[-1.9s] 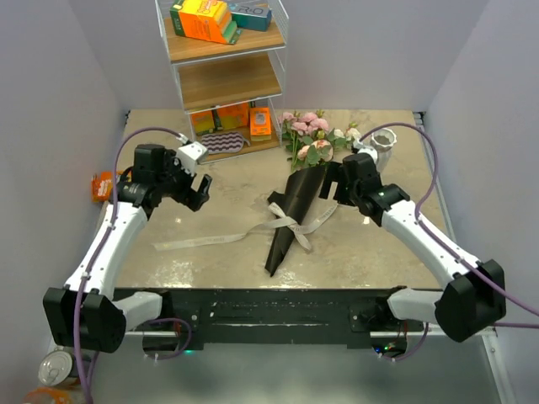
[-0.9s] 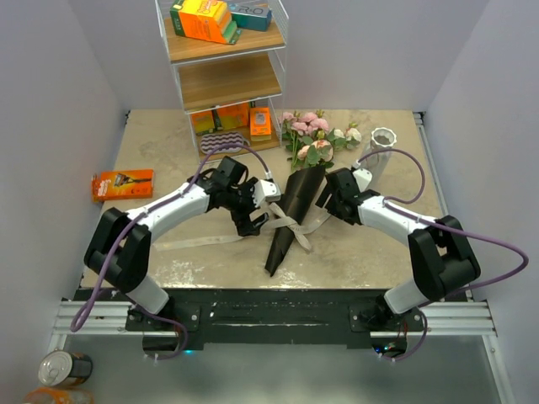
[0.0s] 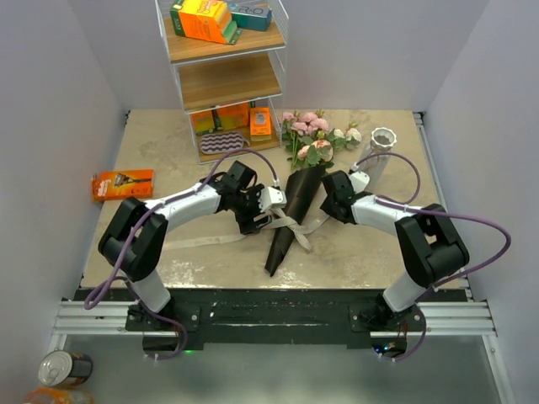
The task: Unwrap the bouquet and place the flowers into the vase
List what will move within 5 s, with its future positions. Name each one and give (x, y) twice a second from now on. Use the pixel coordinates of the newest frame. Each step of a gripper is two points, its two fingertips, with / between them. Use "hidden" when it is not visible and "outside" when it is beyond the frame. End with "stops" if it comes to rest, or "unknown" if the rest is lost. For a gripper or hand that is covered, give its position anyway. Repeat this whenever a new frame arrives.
black wrapping paper: (293, 210) (293, 210) (291, 210) (295, 214) (308, 225) (308, 225) (308, 225) (308, 225) (308, 225) (309, 220) (304, 218)
cream ribbon: (263, 228) (264, 226) (270, 219) (276, 213) (274, 220) (277, 223) stops
robot's left gripper: (255, 212)/(259, 232) (259, 223)/(259, 224) (260, 208)/(260, 208) (221, 176)/(221, 176) (173, 172)/(175, 173) (193, 157)/(216, 181) (220, 171)/(238, 197) (212, 176)/(231, 202) stops
robot's right gripper: (328, 207)/(336, 212) (332, 209)/(332, 209) (348, 203)/(348, 203) (395, 197)/(395, 197) (419, 192)/(424, 198) (407, 168)/(431, 186) (323, 203)/(341, 204) (314, 217)/(322, 218) (314, 215)/(315, 215) (312, 195)/(312, 195) (300, 197)/(300, 197)

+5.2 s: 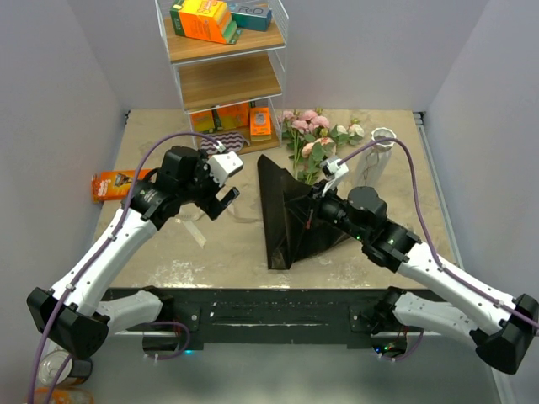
black wrapping paper: (301, 219) (288, 224) (275, 229) (267, 233) (273, 234) stops
cream ribbon: (280, 223) (283, 223) (285, 223) (286, 223) (286, 223) (294, 225) stops
robot's left gripper: (208, 178)/(228, 203) (206, 177)/(226, 201) (166, 149)/(198, 165) (155, 139)/(189, 153) (195, 120)/(222, 141) (158, 99)/(196, 116) (105, 87)/(154, 100) (206, 86)/(234, 115) (302, 181)/(314, 205) (292, 189)/(304, 213) (295, 201)/(297, 206)
robot's right gripper: (286, 203)/(286, 203) (274, 234)/(274, 234) (223, 257)/(223, 257) (183, 260)/(191, 245) (202, 255)/(221, 225) (169, 267)/(184, 241) (139, 258)/(156, 228) (262, 164)/(289, 142) (311, 193)/(337, 176) (316, 196)/(341, 179) (317, 196)/(341, 179)

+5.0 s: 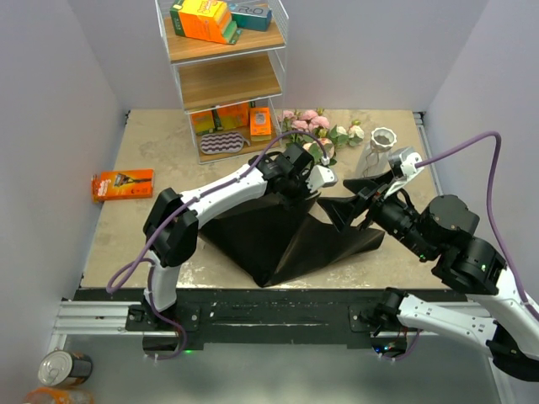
black wrapping paper: (271, 233) (274, 230) (286, 226) (275, 238) (268, 253) (272, 269) (269, 282) stops
peach rose stem: (306, 175) (306, 175) (306, 175) (306, 175) (306, 175) (306, 175) (306, 175) (306, 175) (306, 175) (307, 172) (309, 165)
robot's left gripper: (296, 202)/(297, 205) (301, 200)/(301, 200) (288, 199)/(288, 199) (248, 270)/(248, 271) (238, 274)/(226, 287) (243, 234)/(227, 264) (212, 167)/(224, 197) (208, 186)/(227, 205) (206, 194)/(225, 212) stops
robot's right gripper: (317, 196)/(341, 180) (316, 195)/(339, 179) (325, 185)/(350, 172) (333, 175)/(361, 163) (293, 193)/(319, 181) (296, 208)/(322, 197) (292, 184)/(302, 183) (296, 179)/(302, 179) (296, 182)/(304, 182) (300, 183)/(302, 183) (306, 171)/(307, 171)

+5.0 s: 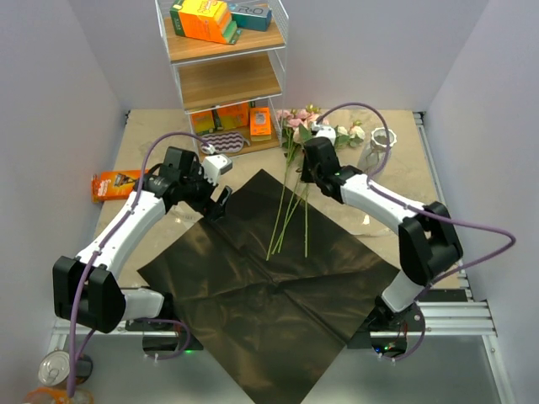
peach rose stem: (309, 164) (341, 104) (407, 42) (438, 48) (428, 44) (423, 54) (416, 88) (412, 119) stops
robot's left gripper: (205, 196)/(225, 213) (205, 195)/(225, 213) (205, 195)/(225, 212) (206, 194)/(225, 213) (208, 192)/(226, 212) (209, 190)/(227, 210) (208, 190)/(226, 210) (205, 184)/(224, 205) (202, 183)/(222, 204) (198, 180)/(218, 202) (196, 182)/(217, 204)
robot's right gripper: (307, 170)/(308, 170) (336, 119)/(336, 119) (399, 58)/(400, 58) (441, 44)/(442, 44) (428, 51)/(428, 52) (411, 62)/(411, 62) (411, 75)/(436, 91) (354, 87)/(384, 91) (287, 135)/(309, 131) (283, 156)/(303, 155) (294, 166)/(310, 167)

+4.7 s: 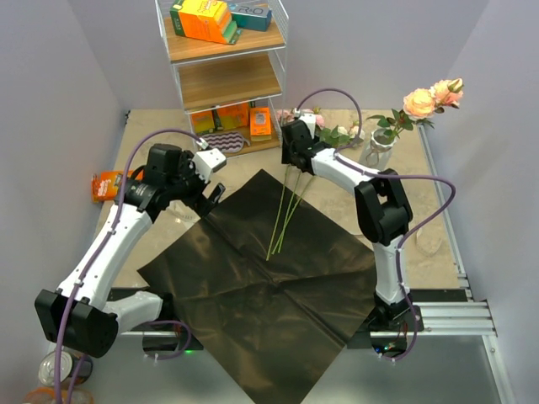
large pink rose stem: (302, 158) (302, 158) (302, 158) (302, 159) (319, 117) (364, 60) (407, 38) (427, 34) (425, 35) (415, 43) (402, 62)
robot's right gripper: (290, 157)/(308, 158) (293, 167)/(308, 168) (296, 162)/(308, 164) (302, 163)/(302, 163) (312, 131)/(312, 131) (368, 43)/(368, 43) (421, 14)/(422, 14) (436, 18)/(437, 18) (439, 20)/(439, 20) (418, 42)/(419, 42) (403, 70)/(422, 77)

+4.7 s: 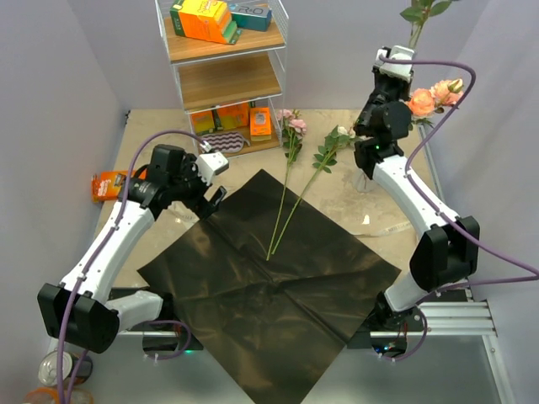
large pink rose stem: (410, 50) (395, 72) (379, 93) (366, 102) (359, 100) (361, 104) (363, 103) (363, 103) (363, 103) (363, 103) (368, 105)
small pink rose stem: (287, 161) (287, 161) (287, 161) (287, 161) (287, 161) (287, 161) (287, 161) (287, 161) (288, 161) (290, 162) (282, 147)
robot's left gripper: (199, 185)/(218, 208) (198, 186)/(217, 209) (197, 186)/(217, 209) (197, 186)/(217, 209) (197, 187)/(217, 210) (197, 187)/(217, 210) (197, 190)/(217, 213) (196, 193)/(215, 216) (197, 194)/(215, 217) (194, 195)/(213, 218) (191, 194)/(210, 218)
robot's right gripper: (412, 55)/(413, 55) (398, 79)/(422, 86) (328, 109)/(356, 108) (289, 150)/(313, 144) (290, 133)/(317, 128) (264, 168)/(284, 158) (269, 165)/(291, 158) (275, 171)/(294, 168) (279, 166)/(289, 166) (289, 168)/(289, 168) (293, 157)/(293, 157)

